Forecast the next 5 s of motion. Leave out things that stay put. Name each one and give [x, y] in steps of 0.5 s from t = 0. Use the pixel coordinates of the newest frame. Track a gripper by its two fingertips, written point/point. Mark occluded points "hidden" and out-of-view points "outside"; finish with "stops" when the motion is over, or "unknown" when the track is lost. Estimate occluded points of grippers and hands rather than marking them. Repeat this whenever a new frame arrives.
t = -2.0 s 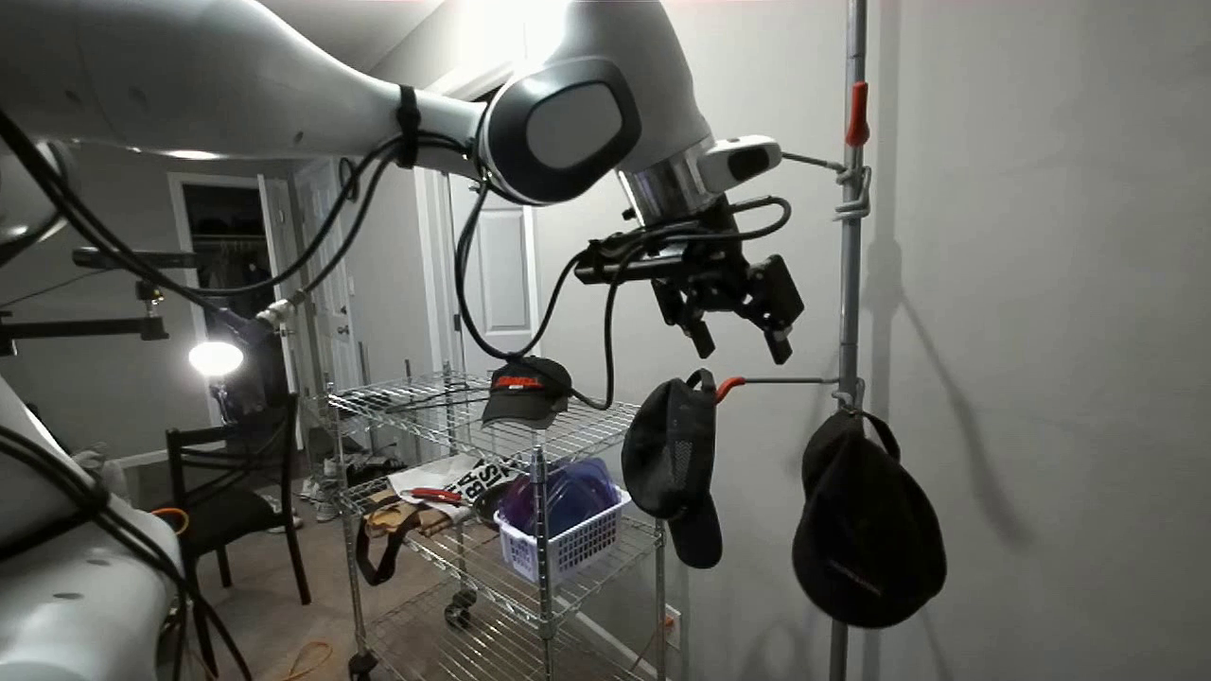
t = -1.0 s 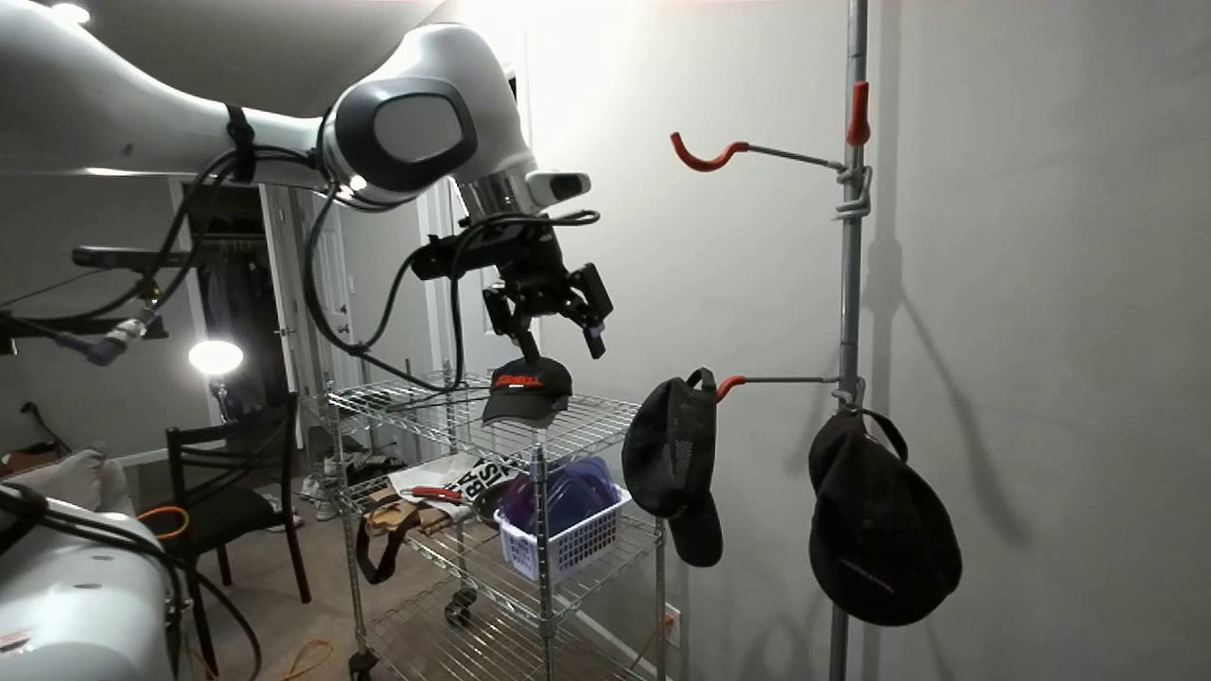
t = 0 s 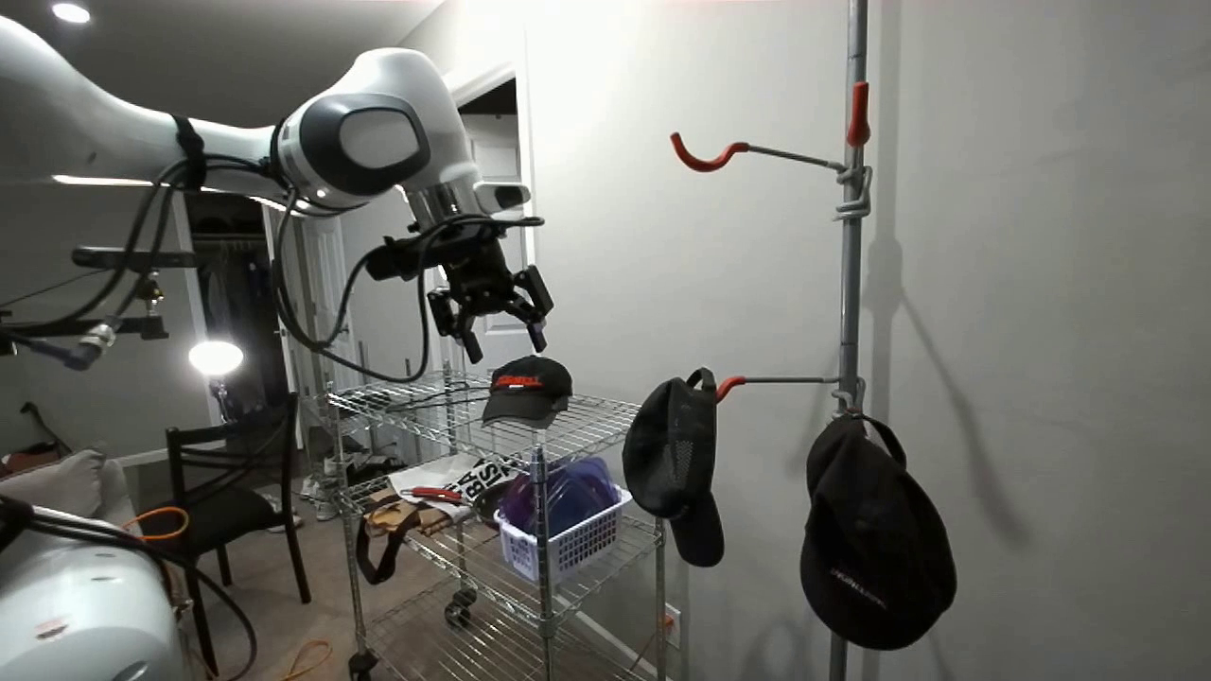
gripper: [540, 351]/[482, 361] [539, 350]/[481, 361] [501, 326]/[450, 339] [502, 309]/[459, 321] [505, 307]/[463, 318] [505, 307]/[463, 318] [512, 336]/[472, 346] [512, 357]/[475, 368] [523, 360]/[489, 374] [528, 371]/[502, 382] [522, 372]/[512, 376]

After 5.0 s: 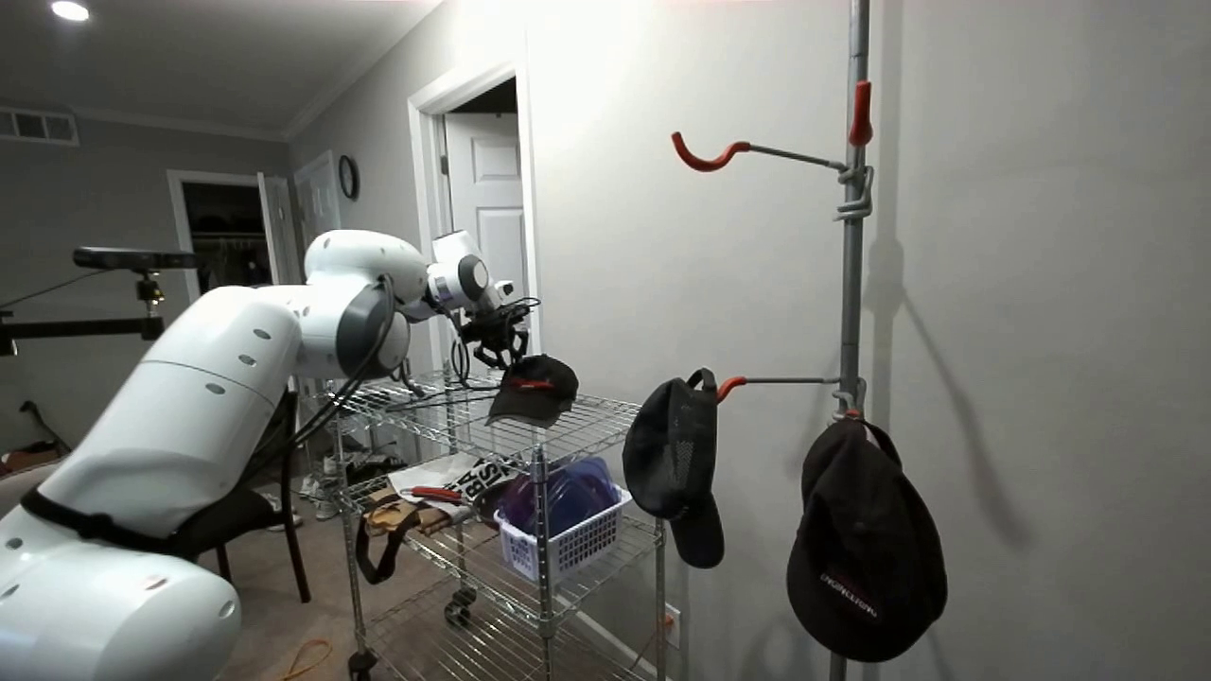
black cap with red Cornell lettering: [534, 388] [536, 379] [538, 359] [539, 340] [532, 331] [524, 313] [522, 298] [523, 305] [535, 335] [544, 359] [540, 356]
gripper: [522, 372]/[512, 376] [519, 367]/[518, 367] [534, 330]/[533, 331] [534, 308]/[533, 309] [528, 299]/[527, 299] [522, 274]/[521, 275] [518, 255]/[517, 256] [521, 259]/[520, 259] [535, 290]/[534, 291] [543, 313]/[542, 313] [537, 313]/[536, 314]

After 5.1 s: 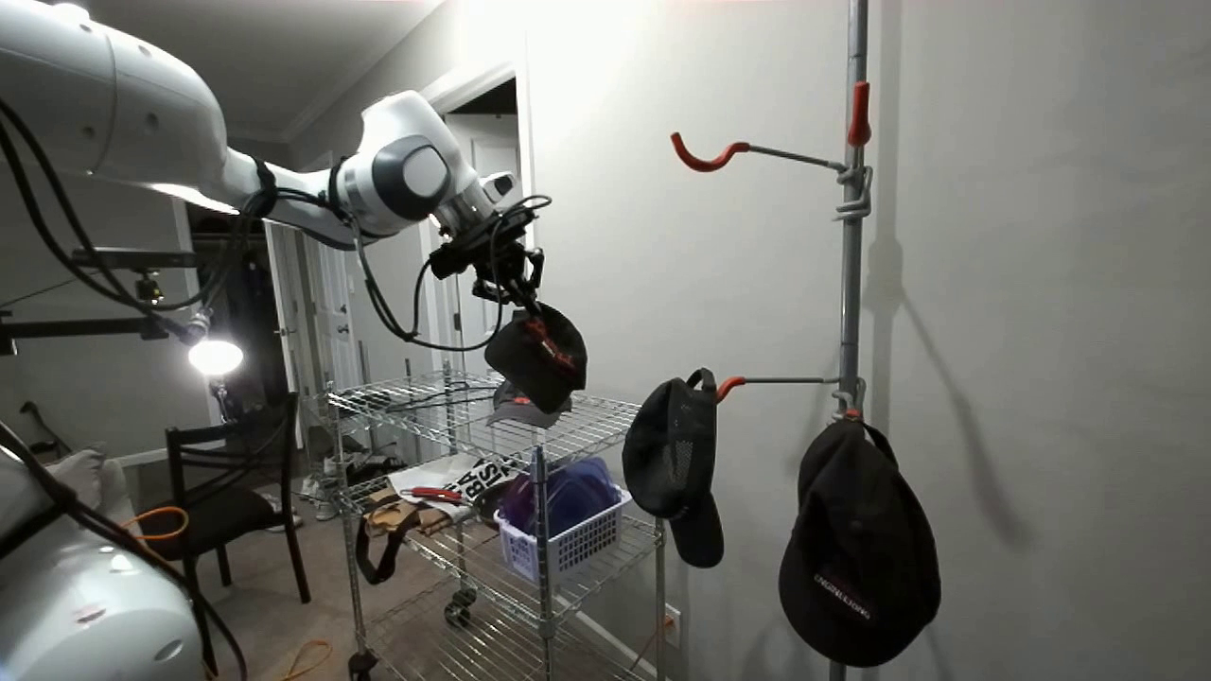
black cap with red Cornell lettering: [539, 356] [531, 323] [522, 290] [518, 254] [553, 175] [587, 86] [644, 28] [690, 14] [741, 4] [797, 4] [825, 4]
gripper: [537, 313]/[536, 314] [538, 312]/[536, 313] [534, 233]/[533, 234] [519, 201]/[518, 202] [540, 102]/[540, 104] [565, 14]/[565, 16] outside outside outside outside outside

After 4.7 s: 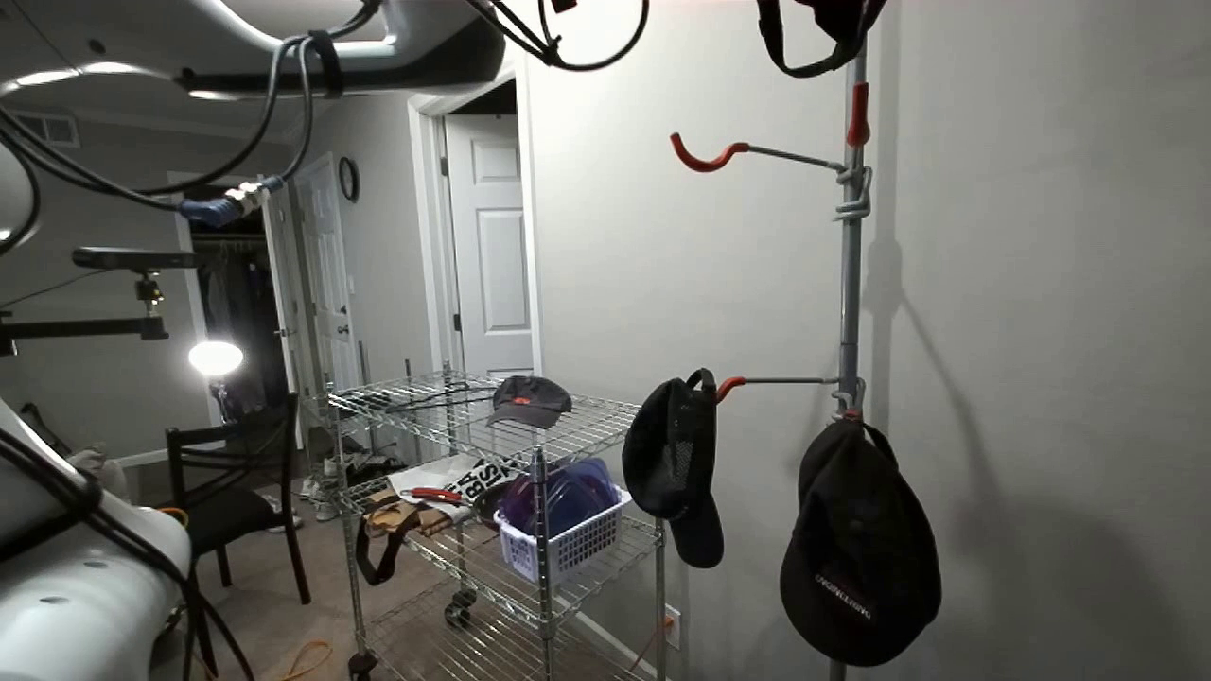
black cap with red Cornell lettering: [815, 4] [833, 4] [859, 6] [886, 7] [853, 4] [822, 4] [834, 4] [850, 4] [869, 5] [889, 12] [889, 20]

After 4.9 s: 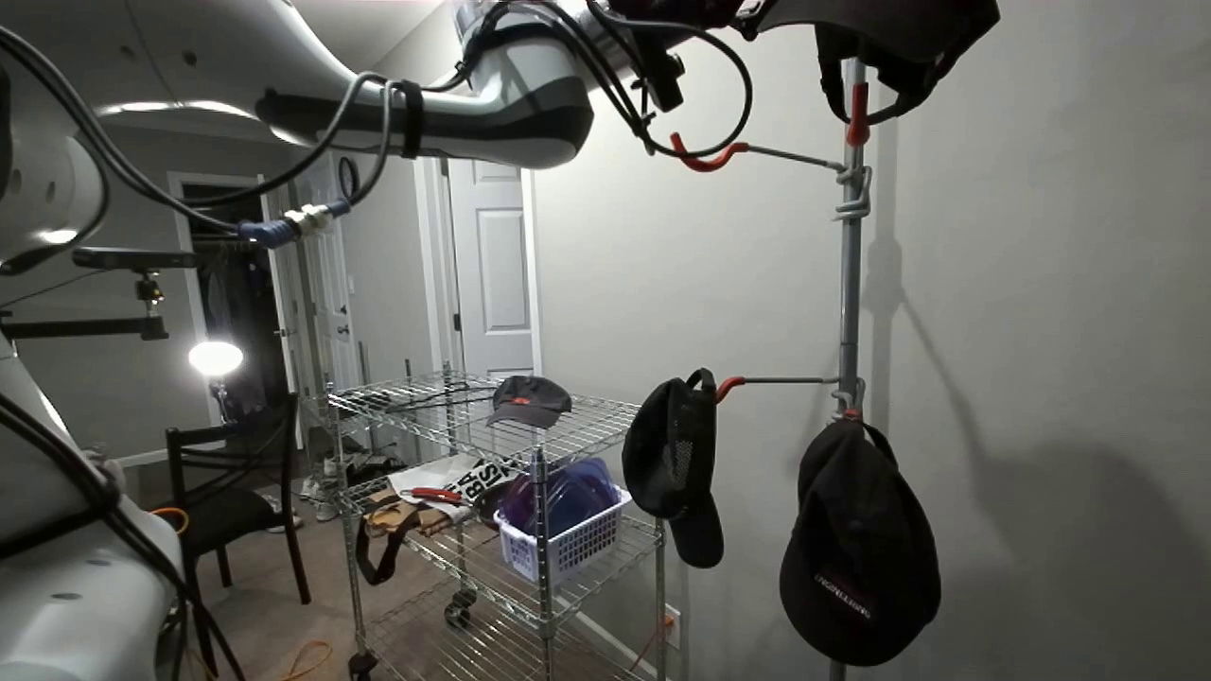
black cap with red Cornell lettering: [889, 19] [884, 30] [851, 74] [834, 129] [918, 191] [884, 208] [850, 226] [833, 231] stops
gripper: outside outside outside [787, 31]/[786, 59] [767, 30]/[754, 111] [738, 20]/[718, 128] [704, 57]/[685, 158] [657, 111]/[635, 199] [587, 176]/[560, 247] [533, 238]/[500, 294] [484, 305]/[445, 345]

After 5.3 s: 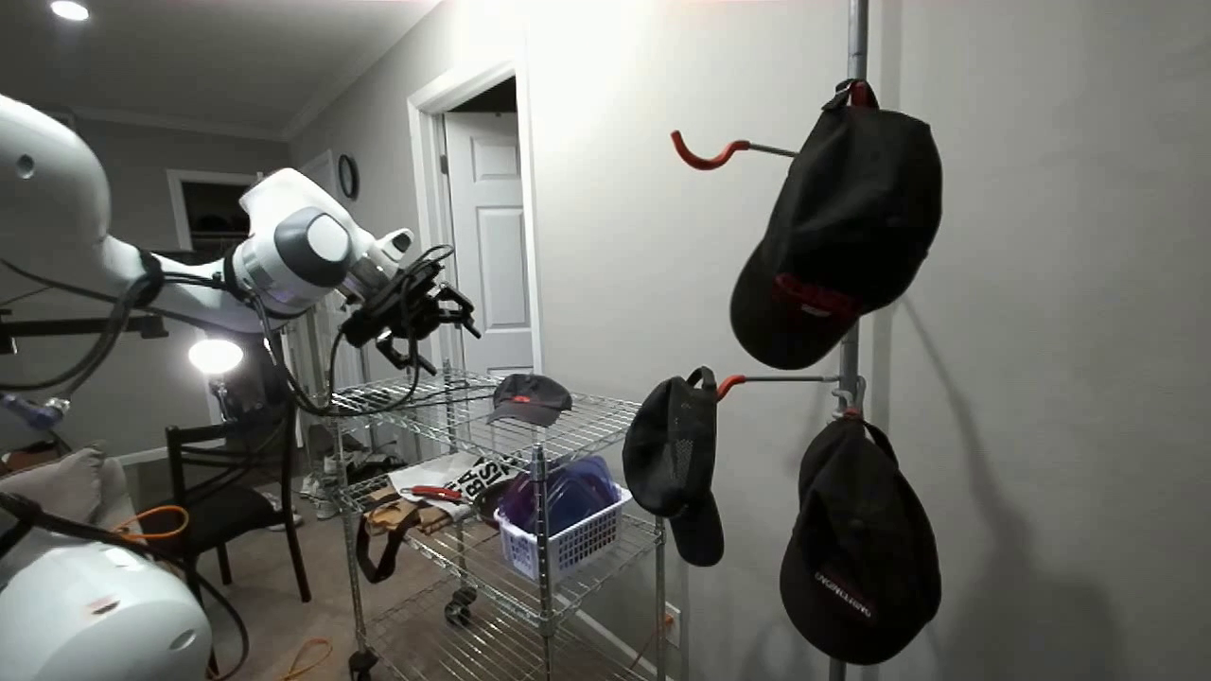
black cap with red Cornell lettering: [840, 227] [868, 224] [895, 221] [865, 224] [853, 227] [872, 227] [860, 228] [868, 228] [881, 226] [855, 228] [882, 227]
gripper: [477, 338]/[437, 371] [469, 350]/[430, 379] [475, 361]/[436, 386] [489, 375]/[450, 396] [498, 372]/[461, 390] [497, 372]/[460, 390] [505, 394]/[467, 405] [507, 397]/[471, 403] [509, 391]/[474, 398] [512, 388]/[479, 397] [518, 392]/[493, 400]

